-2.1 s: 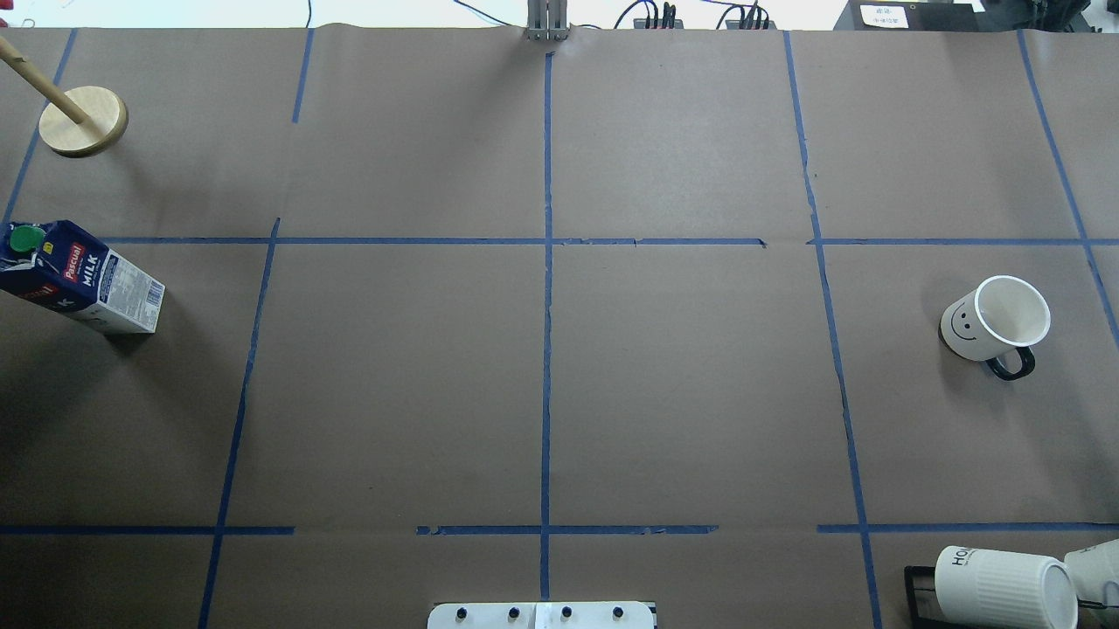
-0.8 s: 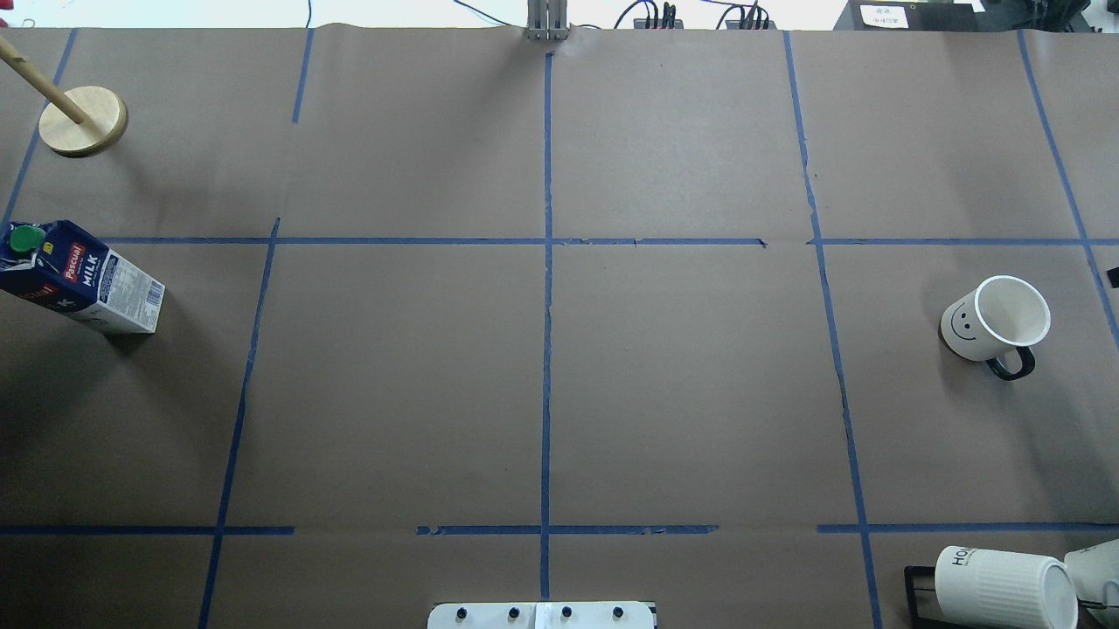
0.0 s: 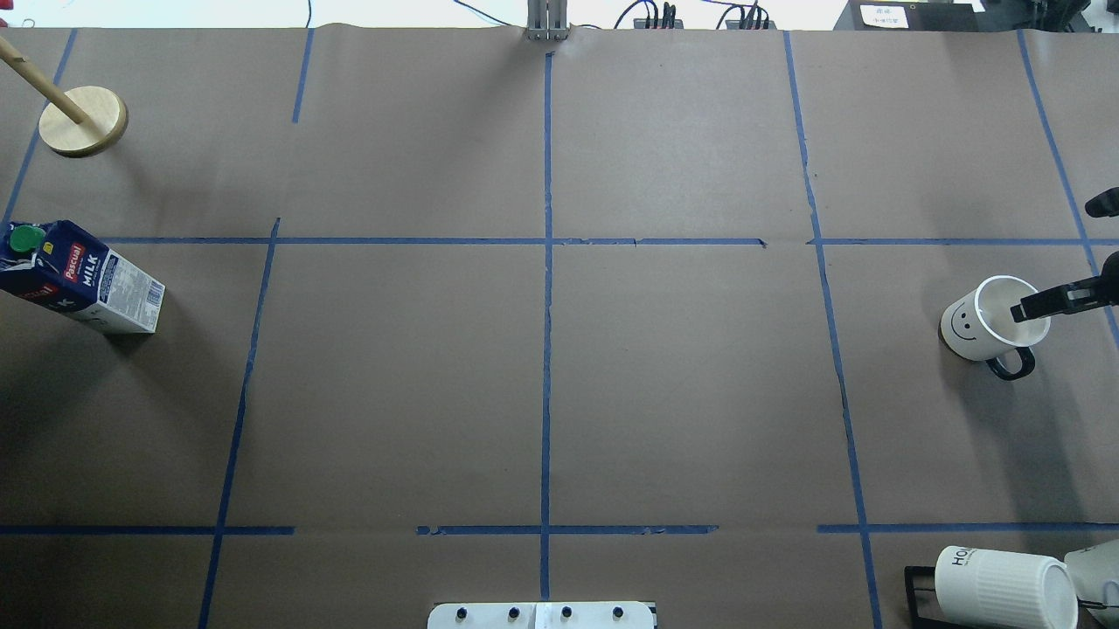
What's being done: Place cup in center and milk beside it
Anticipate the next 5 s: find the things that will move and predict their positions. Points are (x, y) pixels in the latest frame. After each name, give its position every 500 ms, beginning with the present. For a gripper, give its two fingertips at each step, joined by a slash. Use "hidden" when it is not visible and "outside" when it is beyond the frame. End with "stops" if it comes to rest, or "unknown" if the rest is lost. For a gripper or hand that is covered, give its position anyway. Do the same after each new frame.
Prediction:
white mug with black handle: (995, 323) (994, 324) (983, 323) (874, 276) (760, 234) (628, 241) (587, 258) (584, 263) stops
robot's right gripper: (1015, 314)/(1071, 303) (1002, 326)/(1041, 317) (1005, 317)/(1008, 317) (940, 267)/(942, 267) (786, 238)/(789, 238) (652, 253)/(655, 254) (615, 270)/(618, 270) (609, 278)/(612, 279) (589, 260)/(621, 271) (631, 180)/(699, 196) (826, 113)/(896, 116)

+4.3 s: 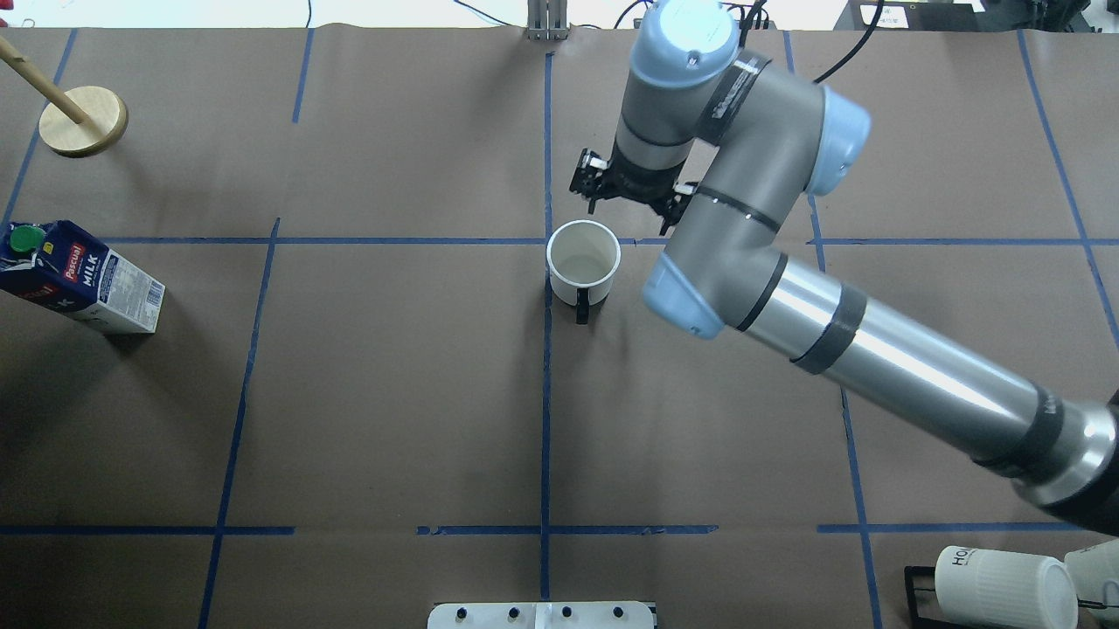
blue and white milk carton: (80, 278) (80, 278) (80, 278) (80, 278) (80, 278) (80, 278) (80, 278) (82, 277) (85, 276) (205, 259) (335, 241)
robot's left gripper: outside outside outside outside outside outside/(25, 211) outside/(54, 235) outside/(73, 261) (26, 261)/(76, 263) (95, 201)/(128, 202) (257, 159)/(293, 158)
robot's right gripper: (599, 211)/(659, 229) (744, 130)/(815, 138) (979, 122)/(1047, 115) outside outside outside stops

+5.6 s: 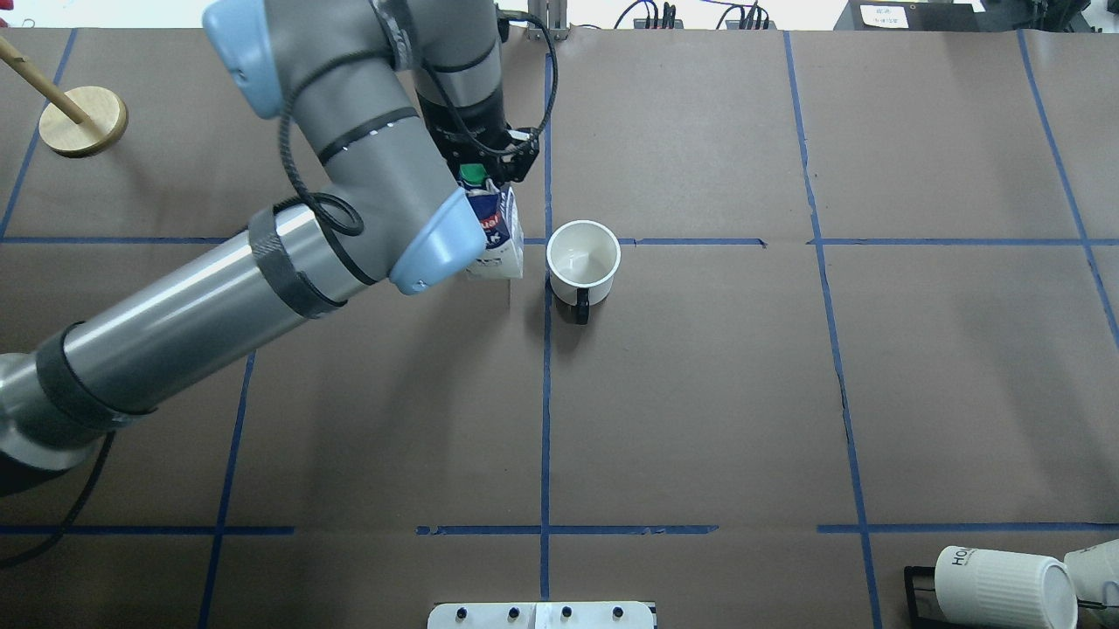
blue and white milk carton: (484, 220) (501, 251) stops
robot's left gripper: (462, 197)/(494, 196) (483, 231)/(515, 232) (477, 231)/(522, 233) (431, 173)/(509, 176) (221, 116)/(303, 131) outside/(20, 168) outside outside outside stops

